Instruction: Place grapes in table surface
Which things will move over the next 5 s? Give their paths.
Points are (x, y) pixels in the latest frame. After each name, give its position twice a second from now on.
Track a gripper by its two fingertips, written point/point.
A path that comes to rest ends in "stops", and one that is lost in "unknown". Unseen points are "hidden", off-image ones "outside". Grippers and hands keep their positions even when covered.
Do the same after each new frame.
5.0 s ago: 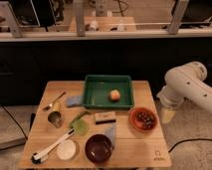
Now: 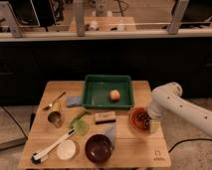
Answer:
bunch of dark grapes: (145, 120) (145, 120) (145, 120) (145, 120) (144, 120) (145, 121) (145, 121) (145, 122) (145, 123) stops
robot's right gripper: (151, 131)/(144, 111) (151, 132)/(145, 111) (151, 131)/(145, 111) (148, 127)/(143, 113) (146, 128)/(140, 113) (144, 125)/(141, 117) (143, 122)/(143, 120) (143, 121)/(142, 120) (144, 117)/(143, 116) (145, 114)/(145, 113) (144, 120)/(144, 119)

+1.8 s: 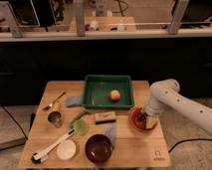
bunch of dark grapes: (144, 119) (144, 120) (145, 121) (145, 122) (145, 123) (145, 124) (145, 124) (145, 125) stops
robot's right gripper: (147, 128)/(141, 112) (145, 127)/(140, 115) (143, 122)/(143, 120) (143, 121)/(143, 120) (143, 119)/(142, 118) (145, 115)/(144, 114) (144, 118)/(144, 117) (144, 121)/(144, 120) (144, 124)/(144, 122) (144, 125)/(143, 123) (144, 126)/(143, 123)

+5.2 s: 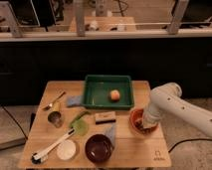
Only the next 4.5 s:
bunch of dark grapes: (143, 126) (146, 124) (151, 122) (151, 127) (147, 135) (142, 139) (137, 143) (133, 142) (134, 142) (136, 144)
robot's right gripper: (144, 126)/(143, 124) (147, 118)/(146, 117) (150, 115)/(149, 114) (151, 120)/(150, 118) (148, 126)/(147, 125) (143, 133)/(141, 131) (137, 137)/(136, 136) (133, 141)/(132, 140) (138, 146)/(127, 137) (144, 146)/(123, 130)

